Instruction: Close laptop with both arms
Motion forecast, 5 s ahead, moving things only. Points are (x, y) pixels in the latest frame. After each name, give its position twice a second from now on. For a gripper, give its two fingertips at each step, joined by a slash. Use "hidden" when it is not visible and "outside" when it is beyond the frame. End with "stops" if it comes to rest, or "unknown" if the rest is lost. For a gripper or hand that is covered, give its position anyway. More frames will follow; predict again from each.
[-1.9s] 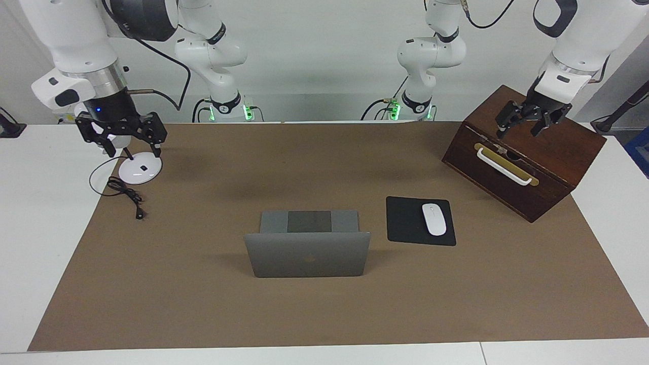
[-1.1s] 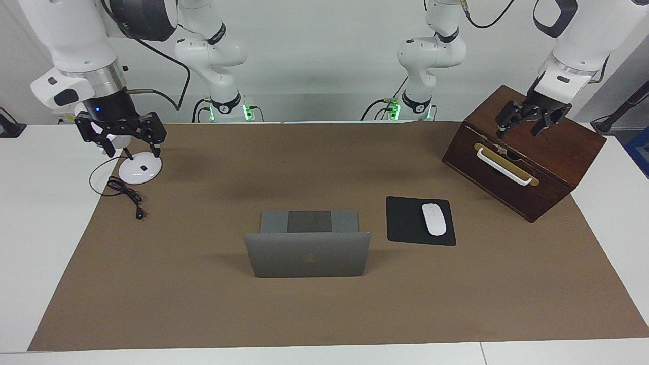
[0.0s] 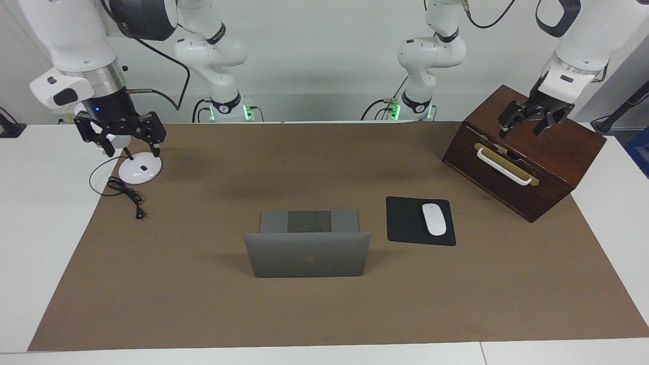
robot's left gripper: (504, 135)/(536, 132) (510, 143)/(529, 142) (517, 143)/(517, 143) (513, 149)/(513, 149) (477, 161)/(478, 161) (440, 167)/(440, 168) (383, 189)/(383, 189) (358, 200)/(358, 200) (352, 209)/(352, 209) (350, 213)/(350, 213) (352, 215)/(352, 215)
robot's right gripper: (114, 154)/(155, 155) (114, 155)/(155, 155) (114, 155)/(156, 155) (112, 152)/(154, 151) (114, 171)/(156, 171) (144, 258)/(180, 256) (218, 255)/(220, 256) (251, 243)/(252, 243) (285, 231)/(285, 231) (283, 243)/(284, 243) (285, 249)/(286, 249)

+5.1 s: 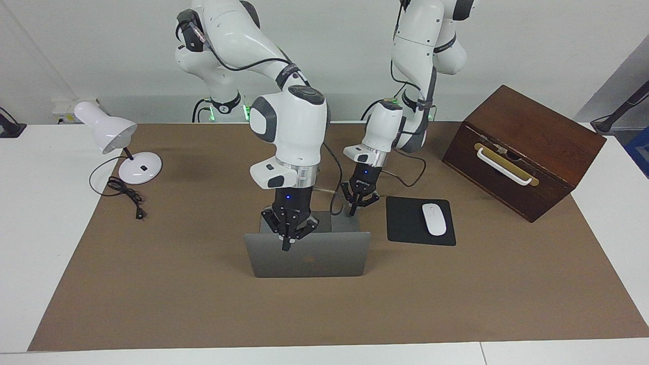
robot's right gripper: (285, 249)/(286, 249) (287, 243)/(287, 243) (285, 231)/(285, 231) (278, 224)/(278, 224) (285, 225)/(285, 225) (288, 228)/(288, 228) (288, 235)/(288, 235) (288, 235)/(288, 235) (288, 235)/(288, 235) (275, 223)/(275, 223) (222, 206)/(223, 206)

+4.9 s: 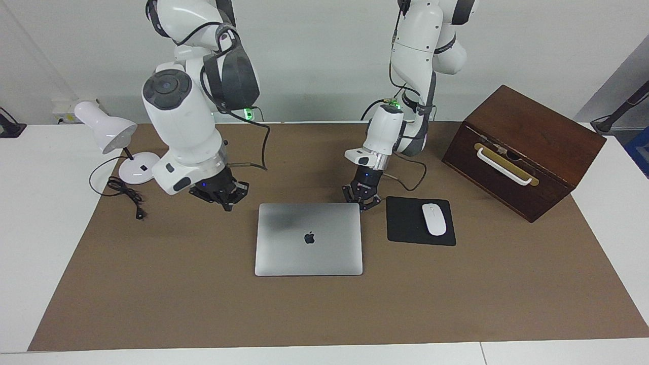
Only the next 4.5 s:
robot's left gripper: (353, 219)/(354, 219) (362, 218)/(362, 218) (377, 205)/(377, 205) (408, 196)/(411, 197) (452, 176)/(482, 179) (494, 147)/(528, 147) (499, 141)/(532, 139) stops
robot's right gripper: (229, 208)/(229, 208) (159, 186)/(180, 183) (111, 172)/(159, 166) (114, 150)/(162, 142) (142, 138)/(181, 135) (137, 137)/(177, 135) stops

